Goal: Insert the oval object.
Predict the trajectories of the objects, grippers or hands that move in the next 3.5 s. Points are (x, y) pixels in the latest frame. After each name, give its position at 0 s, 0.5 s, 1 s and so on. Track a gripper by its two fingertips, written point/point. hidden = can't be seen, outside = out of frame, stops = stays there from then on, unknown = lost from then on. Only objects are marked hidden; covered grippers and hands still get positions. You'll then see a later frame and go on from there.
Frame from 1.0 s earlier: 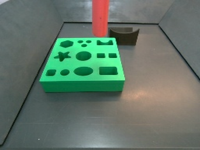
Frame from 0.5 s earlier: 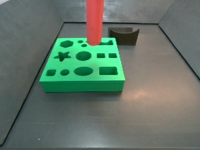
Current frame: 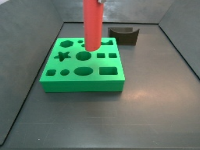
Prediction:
red oval peg: (93, 22) (92, 28) (89, 39) (85, 42) (80, 45) (80, 47) (83, 54) (82, 61)
robot gripper: (101, 3)/(87, 1) (98, 15)/(87, 12) (90, 33)/(87, 29) (83, 38)/(86, 33) (78, 41)/(82, 36) (77, 43)/(82, 38) (80, 51)/(84, 46) (79, 58)/(83, 53)

